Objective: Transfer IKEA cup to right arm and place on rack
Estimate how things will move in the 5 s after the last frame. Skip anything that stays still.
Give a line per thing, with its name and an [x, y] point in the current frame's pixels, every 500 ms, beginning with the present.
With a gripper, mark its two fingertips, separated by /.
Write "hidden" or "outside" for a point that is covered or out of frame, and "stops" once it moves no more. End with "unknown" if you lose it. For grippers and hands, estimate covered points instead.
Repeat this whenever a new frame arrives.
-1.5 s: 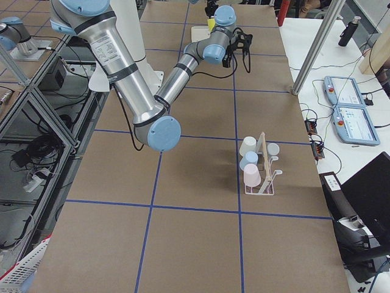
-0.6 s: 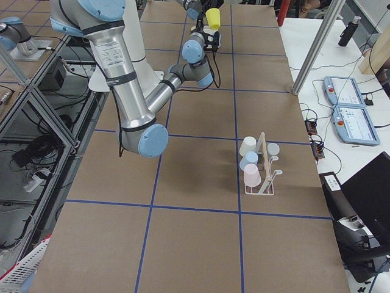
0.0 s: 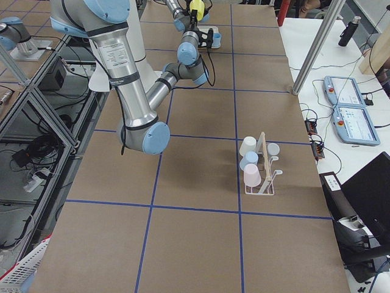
yellow cup: [197, 9] [196, 9] [195, 9] [194, 9] [193, 9] [193, 9] [199, 13] [206, 17] [213, 21] [253, 57] [284, 92]
robot's left gripper: [192, 13]/[192, 13] [191, 12]/[191, 11] [190, 12]/[191, 12] [189, 13]/[190, 12] [188, 13]/[189, 13] [187, 14]/[188, 14] [187, 13]/[188, 13] [186, 15]/[193, 9] [196, 21]/[205, 6] [214, 31]/[219, 18] [222, 33]/[227, 23]
robot's right gripper: [196, 13]/[194, 31] [192, 7]/[191, 24] [193, 6]/[192, 23] [195, 6]/[194, 23] [195, 5]/[194, 23] [195, 5]/[194, 22] [195, 6]/[194, 19] [195, 6]/[194, 19] [212, 17]/[212, 30] [255, 48]/[255, 62] [291, 89]/[294, 102]

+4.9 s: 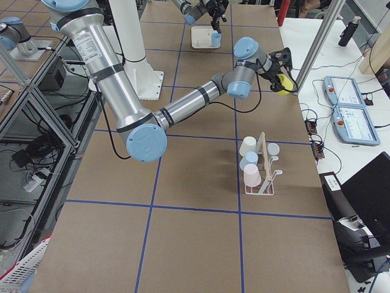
yellow cup: [283, 84] [287, 110] [291, 137] [290, 151] [285, 155] [281, 158] [277, 160] [275, 161] [273, 162] stops
robot's left gripper: [221, 33]/[225, 23] [222, 34]/[227, 25] [223, 35]/[228, 26] [223, 36]/[228, 27] [223, 36]/[228, 26] [223, 36]/[228, 26] [223, 35]/[228, 26] [223, 35]/[227, 25] [223, 35]/[227, 25] [224, 33]/[229, 23] [230, 22]/[233, 18]
robot's right gripper: [282, 76]/[283, 89] [307, 114]/[311, 127] [301, 133]/[307, 145] [291, 143]/[295, 156] [284, 149]/[288, 162] [283, 149]/[286, 162] [280, 150]/[284, 163] [276, 152]/[280, 165] [272, 151]/[275, 164] [274, 144]/[279, 161] [279, 132]/[285, 150]

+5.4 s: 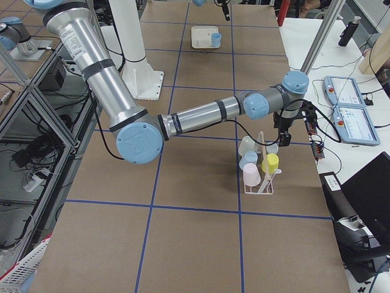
light blue cup: [216, 40] [216, 40] [216, 40] [216, 40] [215, 40] hidden hidden hidden [225, 22] [218, 17] [208, 9]
robot's left gripper: [228, 21]/[229, 21] [218, 23]/[219, 27] [214, 29]/[215, 33] [215, 35]/[216, 39] [215, 37]/[215, 38] [219, 29]/[219, 29] [222, 33]/[222, 33] [219, 36]/[220, 36] [221, 31]/[221, 31] [217, 20]/[218, 19] [203, 15]/[203, 14]
robot's right gripper: [276, 128]/[281, 145] [262, 125]/[265, 142] [254, 124]/[256, 141] [251, 124]/[253, 141] [251, 124]/[253, 140] [250, 116]/[251, 132] [237, 88]/[236, 103] [226, 53]/[222, 70] [223, 31]/[219, 49] [215, 16]/[212, 35] [206, 6]/[205, 25]

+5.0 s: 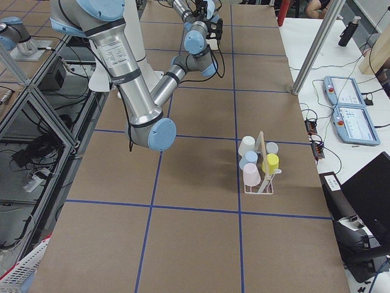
light blue cup: [208, 9] [203, 7] [203, 8] [204, 8] [204, 8] [207, 10] [210, 12] [220, 25] [246, 59] [272, 92] [290, 121]
robot's left gripper: [203, 15]/[203, 14] [198, 13]/[199, 13] [199, 15]/[199, 14] [199, 15]/[199, 14] [199, 15]/[199, 15] [198, 15]/[200, 14] [194, 18]/[205, 9] [202, 24]/[212, 11] [218, 30]/[224, 18] [230, 29]/[233, 23] [242, 17]/[243, 17]
robot's right gripper: [206, 6]/[205, 25] [205, 4]/[204, 23] [204, 3]/[202, 22] [204, 4]/[202, 21] [204, 4]/[203, 20] [204, 5]/[203, 20] [204, 5]/[203, 18] [216, 18]/[216, 31] [243, 49]/[243, 62] [271, 80]/[273, 92] [293, 120]/[297, 133]

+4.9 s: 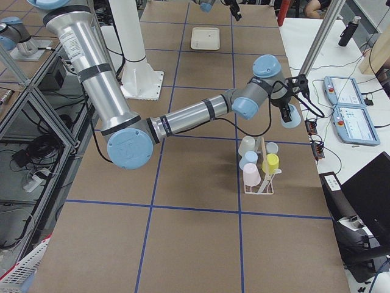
light blue cup: [291, 117] [289, 133] [288, 149] [287, 165] [283, 169] [280, 172] [279, 174] [278, 176] stops
robot's left gripper: [239, 21]/[241, 19] [243, 9]/[242, 13] [240, 4]/[238, 10] [237, 4]/[235, 10] [237, 5]/[234, 10] [237, 5]/[235, 10] [237, 4]/[235, 10] [236, 4]/[234, 10] outside/[230, 3] outside outside
robot's right gripper: [288, 109]/[291, 122] [297, 141]/[301, 155] [295, 148]/[300, 162] [288, 155]/[292, 169] [283, 159]/[287, 173] [279, 162]/[283, 175] [276, 163]/[281, 180] [278, 160]/[284, 178] [265, 166]/[271, 187] [241, 172]/[244, 194] [240, 171]/[242, 193]

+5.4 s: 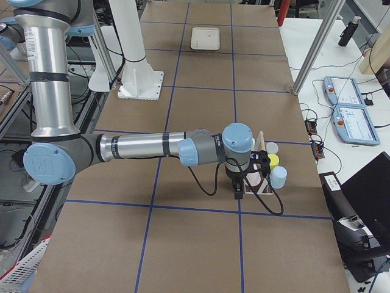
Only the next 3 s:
robot's right gripper: [236, 173]/[238, 195] [233, 178]/[235, 199] [230, 173]/[232, 193] [223, 175]/[223, 195] [218, 178]/[217, 198] stops

